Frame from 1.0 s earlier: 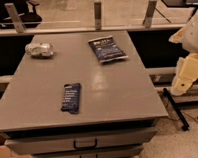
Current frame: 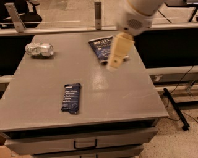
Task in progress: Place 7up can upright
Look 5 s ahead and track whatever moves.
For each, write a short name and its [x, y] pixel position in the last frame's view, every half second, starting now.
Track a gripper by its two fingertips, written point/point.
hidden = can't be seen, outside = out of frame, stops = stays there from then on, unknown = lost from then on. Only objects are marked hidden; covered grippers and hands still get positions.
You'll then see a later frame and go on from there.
silver 7up can: [40, 50] [40, 50] [40, 50] [40, 50] [40, 50] [40, 50] [40, 50] [40, 50] [40, 50] [45, 45] [47, 38]
robot gripper with yellow fingers: [111, 69]/[114, 38] [73, 58]/[80, 28] [65, 57]/[73, 27] [55, 56]/[63, 29] [39, 54]/[48, 31] [30, 56]/[39, 34] [28, 57]/[37, 37] [30, 57]/[38, 41] [32, 57]/[40, 44] [36, 51]/[45, 39] [37, 44]/[46, 30]

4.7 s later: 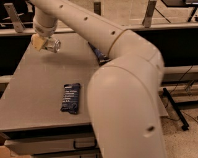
silver 7up can: [46, 43] [48, 36] [48, 38] [51, 44] [63, 44] [73, 45] [78, 50] [83, 55] [88, 60] [93, 63] [98, 64]
robot gripper with yellow fingers: [37, 49]/[45, 36] [37, 41]/[46, 28] [35, 42]/[46, 28] [38, 46]/[50, 32] [51, 46]/[63, 33] [61, 47]/[73, 34] [67, 51]/[79, 39] [72, 56]/[84, 44] [78, 60]/[89, 49] [83, 64]/[94, 53] [88, 66]/[101, 56]

